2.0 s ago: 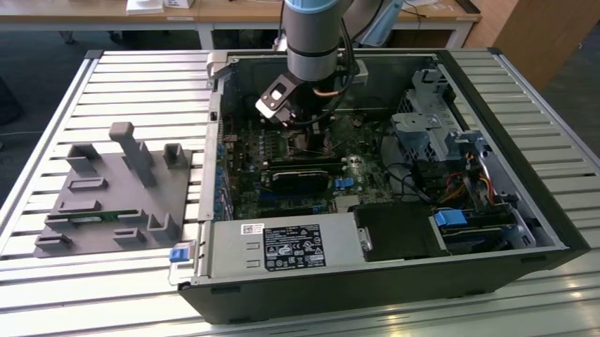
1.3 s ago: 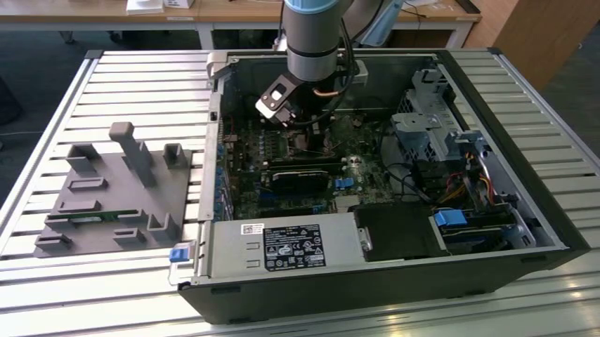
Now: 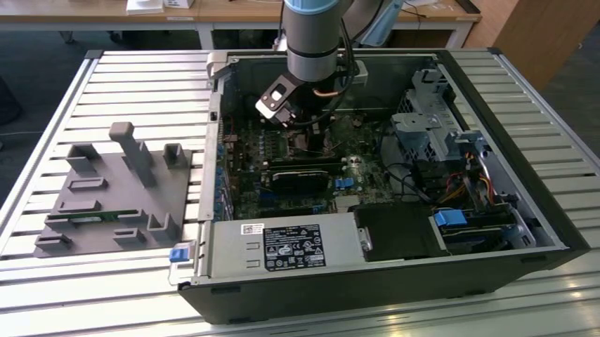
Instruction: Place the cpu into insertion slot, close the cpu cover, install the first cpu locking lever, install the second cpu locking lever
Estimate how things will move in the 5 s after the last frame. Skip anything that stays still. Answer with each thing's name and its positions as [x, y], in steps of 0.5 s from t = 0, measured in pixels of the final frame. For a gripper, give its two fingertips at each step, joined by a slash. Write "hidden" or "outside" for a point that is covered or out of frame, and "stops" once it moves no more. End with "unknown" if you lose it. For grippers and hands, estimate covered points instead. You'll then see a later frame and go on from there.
gripper: [311, 158]/[307, 139] [311, 158]/[307, 139] [312, 158]/[308, 139] [316, 156]/[312, 137] [316, 156]/[312, 137] [316, 156]/[312, 137] [316, 155]/[312, 136] [316, 154]/[312, 135] [315, 151]/[312, 137] [314, 146]/[313, 141] [314, 143]/[314, 143]

